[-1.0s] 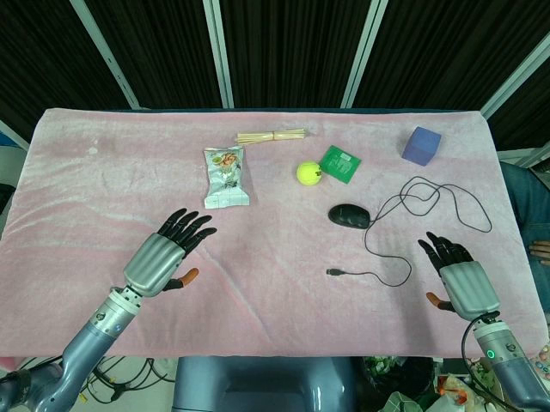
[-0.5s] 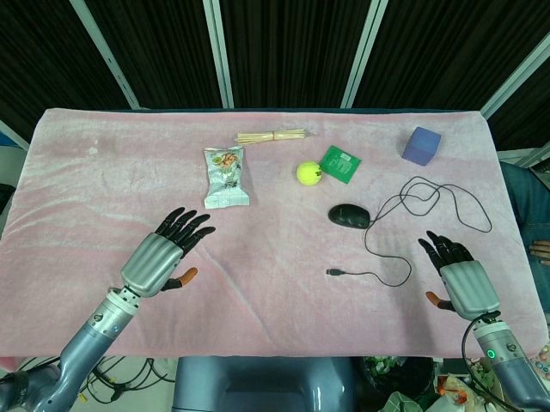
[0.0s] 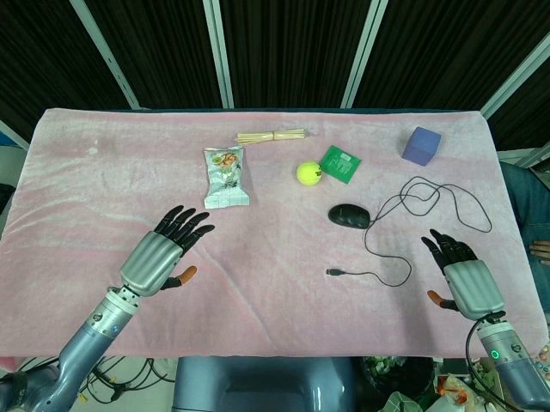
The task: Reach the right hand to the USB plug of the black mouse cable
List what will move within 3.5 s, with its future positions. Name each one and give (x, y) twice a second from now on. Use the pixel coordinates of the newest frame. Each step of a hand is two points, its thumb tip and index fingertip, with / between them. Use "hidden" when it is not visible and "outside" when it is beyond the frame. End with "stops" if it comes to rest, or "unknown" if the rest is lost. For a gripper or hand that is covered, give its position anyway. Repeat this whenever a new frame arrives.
left robot hand: (195, 267)/(214, 227) (155, 260)/(167, 215) (83, 267)/(86, 221) (78, 271)/(80, 227) (79, 271)/(81, 226) (78, 270)/(80, 226) stops
right robot hand: (428, 291)/(422, 238) (418, 295)/(419, 238) (381, 297)/(376, 253) (357, 284)/(355, 264) (347, 280)/(347, 265) (341, 278)/(342, 266) (338, 276)/(338, 267) (337, 273)/(338, 265)

